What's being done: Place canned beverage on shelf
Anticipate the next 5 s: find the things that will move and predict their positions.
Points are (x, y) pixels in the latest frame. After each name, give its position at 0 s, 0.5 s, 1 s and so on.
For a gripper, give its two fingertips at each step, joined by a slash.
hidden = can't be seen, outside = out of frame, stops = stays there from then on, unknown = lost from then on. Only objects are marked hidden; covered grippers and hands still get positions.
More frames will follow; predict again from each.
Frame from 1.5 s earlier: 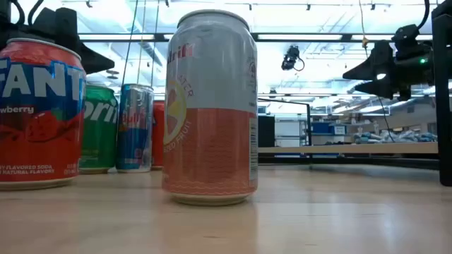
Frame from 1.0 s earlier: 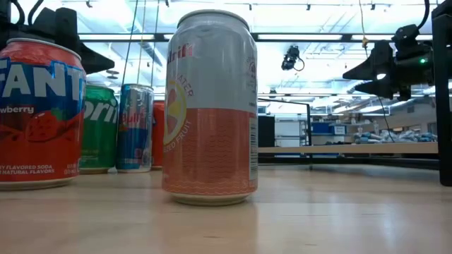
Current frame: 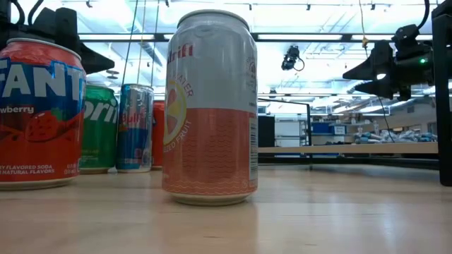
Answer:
robot's left gripper: (113, 65)/(114, 64) (113, 65)/(114, 64) (113, 65)/(114, 64) (113, 65)/(114, 64) (114, 36)/(114, 34) (114, 39)/(114, 33) (119, 43)/(117, 30) (140, 35)/(141, 25) (148, 15)/(150, 5) (150, 5)/outside (151, 10)/(155, 2)
robot's right gripper: (343, 77)/(356, 89) (343, 77)/(356, 89) (343, 77)/(356, 89) (343, 75)/(356, 87) (346, 57)/(356, 77) (346, 59)/(357, 77) (343, 50)/(349, 71) (328, 42)/(332, 63) (282, 29)/(288, 49) (239, 28)/(249, 43) (213, 54)/(220, 68)

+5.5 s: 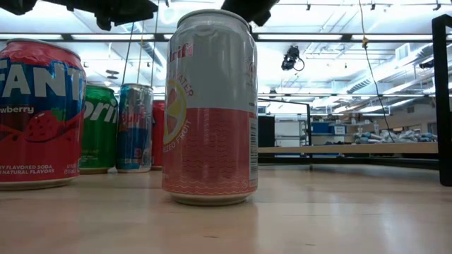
white and pink Spindrift can: (210, 108) (210, 108) (210, 108) (210, 108) (212, 107) (222, 101) (232, 95) (245, 87) (272, 73) (285, 74) (290, 86)
robot's left gripper: (153, 16)/(158, 9) (153, 24)/(158, 16) (151, 33)/(155, 24) (147, 31)/(152, 26) (144, 28)/(152, 25) (144, 29)/(152, 27) (144, 29)/(152, 27) (144, 29)/(152, 27) (151, 24)/(157, 20) (157, 19)/(160, 13) (166, 22)/(166, 14)
robot's right gripper: (207, 39)/(203, 58) (202, 29)/(192, 46) outside/(175, 24) outside/(181, 19) (190, 2)/(178, 52) (226, 50)/(198, 87) (220, 62)/(196, 87) (263, 48)/(232, 70) (279, 44)/(260, 55) (295, 67)/(285, 72) (292, 78)/(287, 82)

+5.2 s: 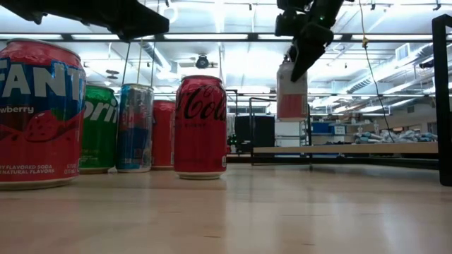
white and pink Spindrift can: (292, 91) (294, 105) (297, 108) (305, 118) (308, 122) (312, 123) stops
robot's left gripper: (169, 29)/(169, 22) (167, 36)/(169, 34) (168, 23)/(171, 19) (168, 33)/(171, 30) stops
robot's right gripper: (292, 80)/(287, 84) (295, 93)/(288, 96) (298, 97)/(288, 101) (307, 109)/(299, 111) (309, 113)/(301, 112) (314, 113)/(306, 114) (315, 115)/(306, 116) (316, 119)/(307, 117) (316, 119)/(305, 117) (309, 106)/(299, 102) (287, 79)/(278, 77)

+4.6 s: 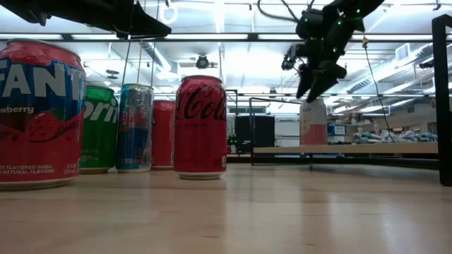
red Coca-Cola Zero can: (201, 128) (201, 128) (201, 128) (201, 128) (201, 128) (201, 128) (200, 128) (200, 128) (206, 126) (216, 122) (226, 109)
robot's left gripper: (168, 33)/(171, 31) (168, 33)/(171, 31) (168, 32)/(171, 29) (168, 40)/(171, 36) (167, 41)/(169, 35) (159, 40)/(161, 34) (159, 42)/(160, 35) (158, 44)/(159, 37) stops
robot's right gripper: (306, 101)/(296, 97) (281, 72)/(273, 71) (262, 58)/(253, 62) (225, 25)/(217, 43) (177, 23)/(176, 43) (162, 17)/(160, 37) (184, 64)/(175, 75) (191, 95)/(180, 103) (189, 101)/(184, 106) (207, 106)/(203, 108) (218, 110)/(219, 112)

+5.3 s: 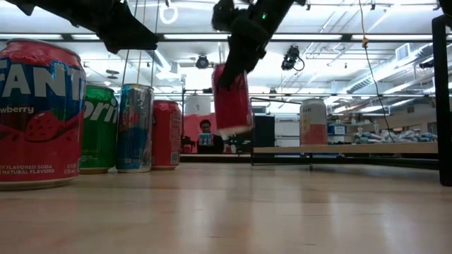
red Coca-Cola Zero can: (232, 99) (256, 85) (274, 107) (278, 114) (281, 119) (283, 120) stops
robot's right gripper: (221, 82)/(224, 86) (249, 74)/(254, 77) (265, 96)/(269, 96) (273, 109)/(277, 108) (273, 112)/(278, 111) (275, 114)/(281, 112) (271, 104)/(277, 102) (258, 76)/(262, 77) (260, 101)/(266, 97) (266, 118)/(273, 111) (244, 98)/(251, 98)

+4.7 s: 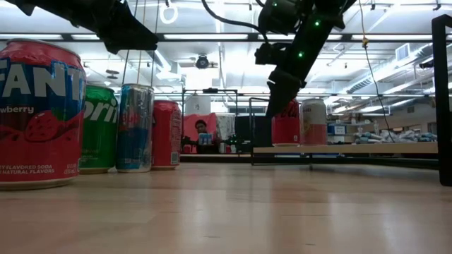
blue and silver Red Bull can: (135, 128) (135, 128) (135, 128) (135, 128) (135, 128) (135, 128) (135, 128) (134, 128) (136, 128) (141, 128) (144, 128)
red strawberry Fanta can: (162, 135) (162, 135) (162, 135) (162, 135) (162, 135) (162, 135) (162, 135) (162, 135) (166, 135) (174, 134) (179, 134)
robot's left gripper: (157, 47)/(158, 40) (157, 47)/(158, 40) (157, 48)/(158, 41) (153, 51)/(154, 43) (149, 62)/(150, 55) (149, 63)/(150, 56) (149, 80)/(152, 78) (155, 112)/(159, 111) (153, 120)/(155, 117) (163, 118)/(164, 114) (170, 117)/(170, 113)
robot's right gripper: (267, 119)/(273, 112) (229, 79)/(238, 83) (186, 53)/(197, 62) (173, 66)/(183, 72) (172, 68)/(183, 73) (172, 68)/(182, 73) (165, 82)/(175, 86) (183, 90)/(191, 90) (197, 91)/(204, 91) (190, 84)/(198, 88) (178, 83)/(188, 88)

